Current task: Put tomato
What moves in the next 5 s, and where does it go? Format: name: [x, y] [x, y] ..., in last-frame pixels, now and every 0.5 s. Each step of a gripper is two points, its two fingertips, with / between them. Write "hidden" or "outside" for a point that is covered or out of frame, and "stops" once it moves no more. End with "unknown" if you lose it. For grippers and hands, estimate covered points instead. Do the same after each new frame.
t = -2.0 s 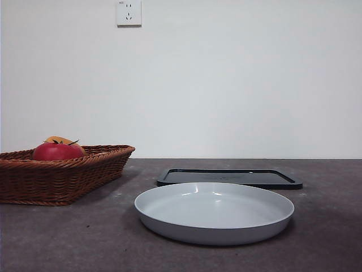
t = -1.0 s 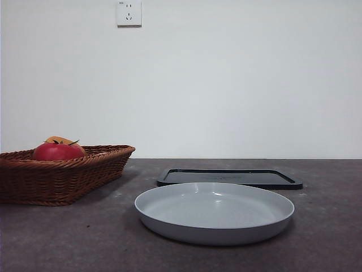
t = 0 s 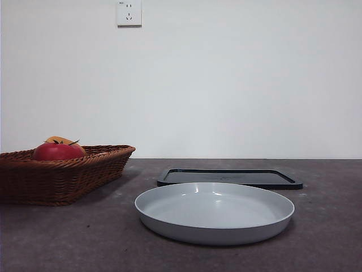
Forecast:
red tomato: [58, 163] [58, 163] [58, 163] [58, 163] [57, 163] [56, 163] [50, 163] [56, 152] [96, 78] [166, 93] [215, 171]
left gripper: outside outside [28, 25]/[0, 46] [60, 78]/[18, 92] [75, 122]/[36, 127] [77, 151]/[41, 153] [76, 165]/[40, 166] [79, 153]/[47, 155] [116, 70]/[80, 82] [189, 82]/[145, 99] [240, 167]/[195, 165]

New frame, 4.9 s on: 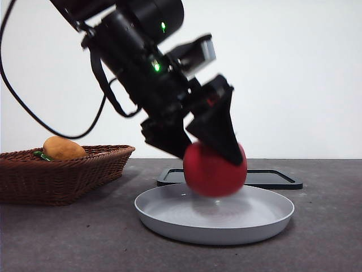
red tomato: [215, 168] [213, 188] [216, 188] [215, 187] [216, 186] [216, 186] [216, 186] [216, 186] [216, 186] [216, 187] [202, 121]
left gripper: [240, 164]/[195, 163] [238, 185]/[194, 181] [234, 157]/[189, 161] [183, 64]/[141, 80] [117, 0]/[78, 18] outside outside outside outside outside outside
right gripper: outside outside outside outside outside outside [325, 40]/[357, 68] [210, 103]/[252, 126] [191, 156]/[233, 163] [190, 188]/[235, 185] [179, 126]/[221, 123]

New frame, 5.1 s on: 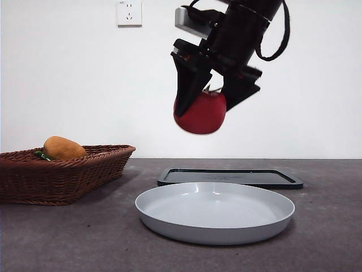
red tomato: [200, 112] [227, 149] [222, 158] [220, 161] stops
right gripper: [177, 116]/[219, 113] [210, 153]/[241, 149] [204, 165]/[239, 163] [205, 142]/[242, 143] [235, 23]/[276, 40] [279, 0]/[315, 11] [298, 0]/[332, 11] [303, 0]/[337, 12] outside outside outside

